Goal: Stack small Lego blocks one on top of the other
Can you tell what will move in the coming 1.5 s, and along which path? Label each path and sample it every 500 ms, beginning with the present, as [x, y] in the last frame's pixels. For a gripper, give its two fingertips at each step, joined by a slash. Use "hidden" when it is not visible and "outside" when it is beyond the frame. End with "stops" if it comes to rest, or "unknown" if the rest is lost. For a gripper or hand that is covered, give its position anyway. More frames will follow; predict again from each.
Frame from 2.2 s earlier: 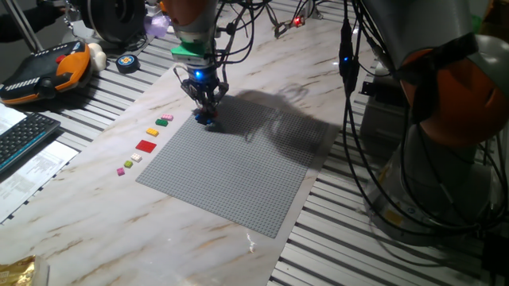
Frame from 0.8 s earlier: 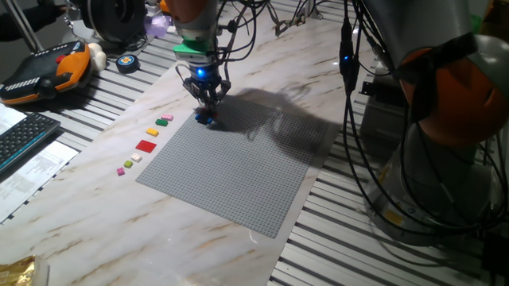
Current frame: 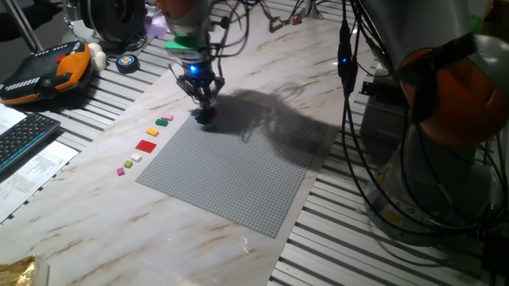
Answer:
gripper: [206, 107]/[206, 107] [195, 104]/[195, 104] [187, 100]/[187, 100] [176, 100]/[176, 100]

